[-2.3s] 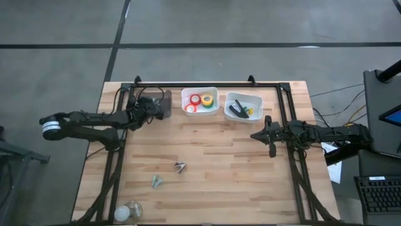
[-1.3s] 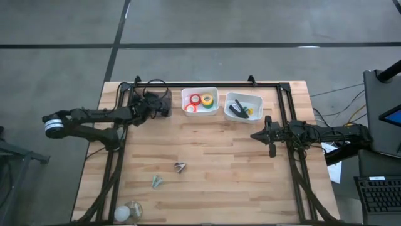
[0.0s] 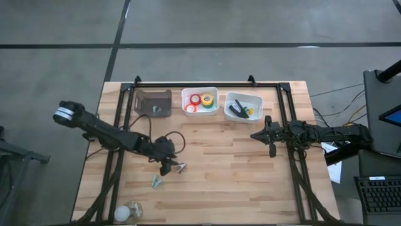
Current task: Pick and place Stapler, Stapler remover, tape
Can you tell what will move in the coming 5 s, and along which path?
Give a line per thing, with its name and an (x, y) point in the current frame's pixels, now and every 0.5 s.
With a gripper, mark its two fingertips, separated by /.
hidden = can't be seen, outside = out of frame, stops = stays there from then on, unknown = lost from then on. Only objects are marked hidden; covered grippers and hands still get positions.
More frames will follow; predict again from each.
gray metal staple remover: (180, 167) (180, 167) (180, 167) (181, 165) (180, 148) (161, 105) (160, 102) (159, 100) hidden hidden (160, 102)
robot's left gripper: (177, 157)/(178, 162) (178, 159)/(179, 164) (178, 160)/(179, 164) (180, 160)/(180, 161) (180, 143)/(180, 143) (156, 105)/(156, 106) (156, 98)/(156, 98) (156, 97)/(156, 97) (158, 101)/(159, 101) (158, 96)/(160, 97) (173, 126)/(175, 129)

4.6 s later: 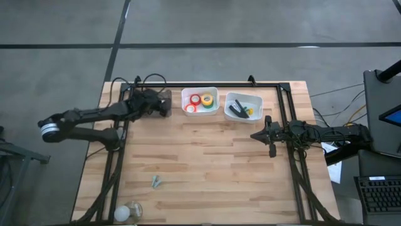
mint green staple remover: (156, 181) (156, 181) (156, 181) (156, 181) (156, 181) (156, 181) (156, 181) hidden hidden (169, 150) (159, 116)
robot's left gripper: (159, 97)/(162, 98) (173, 134)/(174, 138) (165, 167)/(165, 171) (160, 172)/(163, 176) (153, 175)/(156, 179) (154, 174)/(158, 178) (155, 178)/(157, 181) (157, 178)/(157, 178) (165, 164)/(165, 164) (168, 147)/(169, 147) (166, 120)/(166, 120)

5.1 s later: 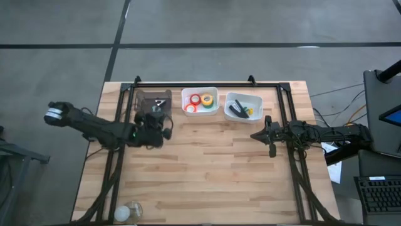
mint green staple remover: (157, 109) hidden hidden hidden hidden (166, 109) stops
robot's left gripper: (164, 115)/(164, 115) (155, 100)/(155, 100) (160, 101)/(160, 101) (159, 102)/(161, 102) (167, 104)/(167, 105) (183, 123)/(183, 123) (177, 131)/(177, 132) (166, 134)/(166, 134) (161, 137)/(161, 137) stops

